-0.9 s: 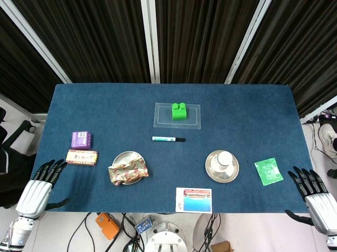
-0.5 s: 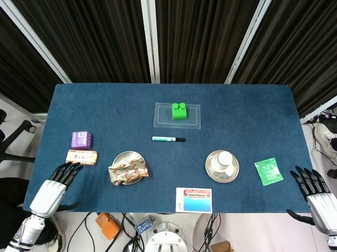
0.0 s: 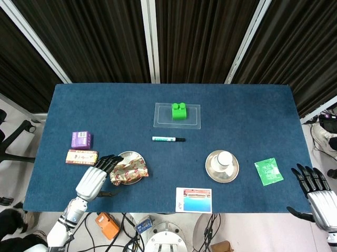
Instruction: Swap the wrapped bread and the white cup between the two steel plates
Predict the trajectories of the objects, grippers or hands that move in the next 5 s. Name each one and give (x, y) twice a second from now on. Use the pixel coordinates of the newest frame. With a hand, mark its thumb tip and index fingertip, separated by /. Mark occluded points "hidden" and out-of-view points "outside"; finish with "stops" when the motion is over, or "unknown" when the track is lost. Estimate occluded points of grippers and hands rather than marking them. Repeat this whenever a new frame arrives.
wrapped bread: (128, 171) (128, 171) (140, 159) (165, 148) (172, 156) stops
white cup: (222, 162) (222, 162) (222, 162) (222, 162) (222, 162) (222, 162) (222, 162) (225, 159) (202, 172) (178, 182) (172, 185)
left robot hand: (119, 191)/(124, 159) (126, 185)/(133, 165) (137, 170)/(140, 156) (160, 158)/(167, 141) (170, 166)/(180, 136) (118, 176)/(122, 141) (109, 177)/(111, 142) (103, 176)/(104, 141) (97, 175)/(95, 140) (91, 174)/(87, 138) (90, 173)/(86, 137)
right robot hand: (287, 207)/(291, 169) (289, 208)/(294, 169) (288, 207)/(294, 167) (288, 204)/(293, 164) (280, 202)/(282, 162) (240, 183)/(228, 148) (228, 173)/(220, 150) (224, 167)/(219, 148) (203, 181)/(195, 163) (181, 192)/(167, 173) (179, 191)/(157, 163)

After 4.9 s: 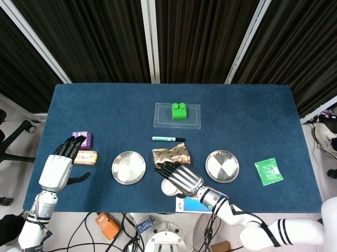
wrapped bread: (172, 156) (172, 156) (172, 156) (172, 157) (201, 153) (219, 154) (219, 159) stops
left robot hand: (90, 173)/(86, 137) (89, 172)/(85, 135) (87, 170)/(83, 133) (88, 169)/(83, 133) (92, 171)/(89, 134) (95, 172)/(92, 136) (101, 178)/(102, 141) (131, 192)/(141, 155) (165, 197)/(179, 165) (173, 194)/(184, 171) (173, 190)/(180, 174)
right robot hand: (176, 195)/(154, 169) (189, 172)/(169, 141) (180, 163)/(167, 142) (184, 164)/(170, 145) (211, 161)/(201, 141) (225, 162)/(217, 140) (231, 169)/(221, 139) (262, 180)/(261, 144) (284, 188)/(288, 150) (285, 188)/(291, 149) (286, 188)/(291, 149)

